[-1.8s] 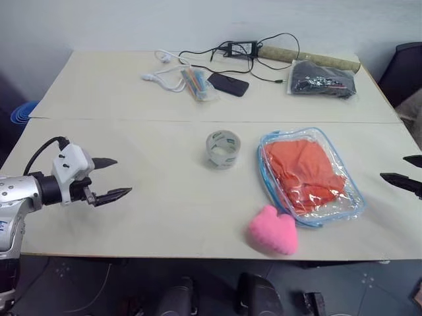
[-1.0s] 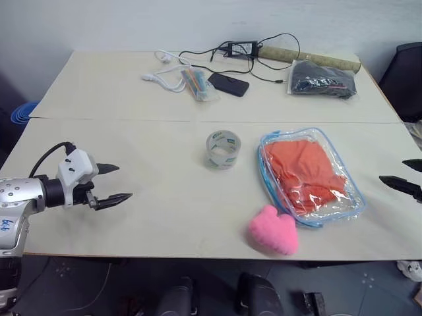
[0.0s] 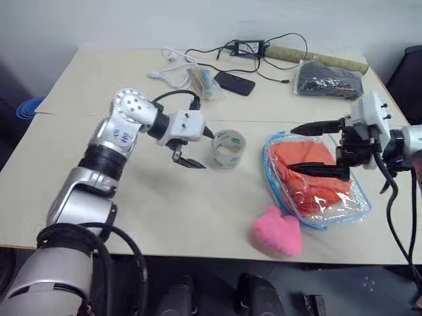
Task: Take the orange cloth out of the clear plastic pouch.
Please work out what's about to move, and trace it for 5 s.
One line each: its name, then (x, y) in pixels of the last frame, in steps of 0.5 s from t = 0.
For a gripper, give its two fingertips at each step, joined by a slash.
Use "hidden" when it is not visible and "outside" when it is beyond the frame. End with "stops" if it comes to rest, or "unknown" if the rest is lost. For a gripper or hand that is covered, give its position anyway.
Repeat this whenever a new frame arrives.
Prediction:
clear tape roll: (228, 149) (228, 149) (214, 147) (92, 171) (30, 192) (22, 201) (22, 201) (22, 201) (19, 202) (15, 205) (14, 207)
clear plastic pouch with blue trim: (315, 178) (315, 178) (315, 178) (315, 178) (310, 177) (307, 176) (307, 176) (308, 174) (295, 166) (246, 160) (216, 166)
orange cloth: (309, 175) (309, 175) (309, 175) (309, 175) (305, 174) (301, 172) (301, 172) (302, 171) (287, 162) (240, 157) (211, 163)
pink plush keychain: (278, 232) (278, 232) (278, 232) (278, 232) (274, 230) (272, 229) (272, 229) (272, 229) (270, 228) (269, 226) (268, 225)
left gripper: (215, 138)/(206, 168) (232, 142)/(225, 171) (220, 155)/(216, 166) (101, 177)/(103, 185) (42, 191)/(50, 202) (61, 161)/(74, 192) (134, 157)/(139, 201) (172, 169)/(169, 211) (172, 166)/(170, 209) (167, 179)/(165, 223) (162, 190)/(161, 235)
right gripper: (290, 131)/(286, 167) (278, 144)/(275, 181) (276, 144)/(271, 180) (248, 141)/(246, 177) (235, 142)/(235, 176) (250, 142)/(242, 171) (263, 164)/(250, 180) (267, 183)/(260, 189) (258, 177)/(255, 181) (231, 179)/(229, 182) (213, 189)/(216, 199)

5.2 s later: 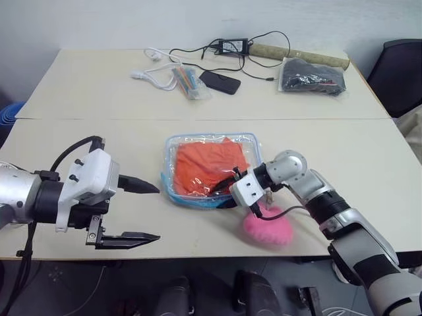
clear tape roll: (14, 207) hidden (20, 201) (20, 201) hidden (24, 196) (24, 196) (23, 196) (20, 198) (20, 198) (28, 194)
clear plastic pouch with blue trim: (213, 171) (223, 170) (219, 170) (220, 169) (221, 166) (222, 167) (221, 166) (224, 165) (228, 163) (225, 161) (231, 161)
orange cloth: (209, 167) (221, 168) (217, 168) (218, 168) (217, 166) (219, 166) (218, 166) (221, 165) (225, 162) (222, 159) (228, 160)
pink plush keychain: (268, 225) (274, 226) (268, 224) (251, 223) (218, 217) (220, 220) (221, 221) (203, 221) (138, 204) (136, 195) (144, 197)
left gripper: (160, 192)/(160, 237) (167, 192)/(165, 237) (173, 191)/(169, 238) (174, 187)/(171, 233) (181, 190)/(178, 234) (207, 195)/(201, 235) (223, 208)/(216, 236) (191, 221)/(191, 225) (131, 209)/(131, 211) (125, 187)/(135, 203) (129, 157)/(136, 194)
right gripper: (210, 192)/(216, 207) (270, 148)/(276, 183) (286, 209)/(294, 237) (268, 215)/(269, 227) (232, 207)/(233, 224) (245, 196)/(251, 231) (262, 179)/(265, 202) (264, 190)/(266, 194) (270, 184)/(272, 187) (265, 178)/(269, 192) (278, 162)/(276, 197)

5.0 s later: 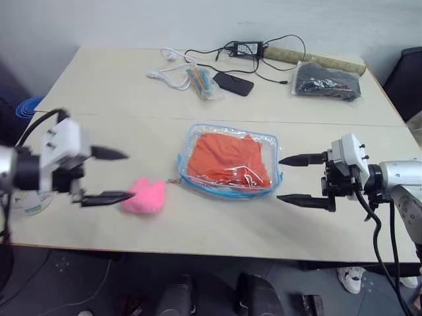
clear plastic pouch with blue trim: (231, 161) (229, 161) (232, 161) (236, 160) (240, 160) (242, 158) (243, 159) (239, 157) (235, 164) (236, 165) (232, 161)
orange cloth: (228, 160) (226, 160) (230, 160) (233, 159) (236, 158) (236, 156) (244, 160) (278, 192) (339, 159) (325, 159) (328, 163)
pink plush keychain: (144, 197) (142, 198) (145, 196) (149, 196) (156, 194) (168, 192) (174, 191) (181, 190) (177, 194) (174, 193) (173, 191)
left gripper: (129, 157)/(136, 194) (198, 165)/(196, 189) (206, 168)/(204, 177) (212, 162)/(213, 165) (220, 159)/(220, 163) (228, 155)/(229, 159) (229, 148)/(230, 151) (218, 156)/(218, 158) (213, 172)/(214, 176) (201, 167)/(204, 180) (170, 157)/(179, 192)
right gripper: (278, 162)/(276, 197) (270, 175)/(266, 209) (265, 179)/(260, 206) (252, 182)/(247, 197) (252, 171)/(240, 188) (244, 171)/(235, 179) (244, 165)/(242, 169) (280, 174)/(281, 182) (345, 144)/(347, 156) (338, 166)/(336, 179) (362, 167)/(353, 198)

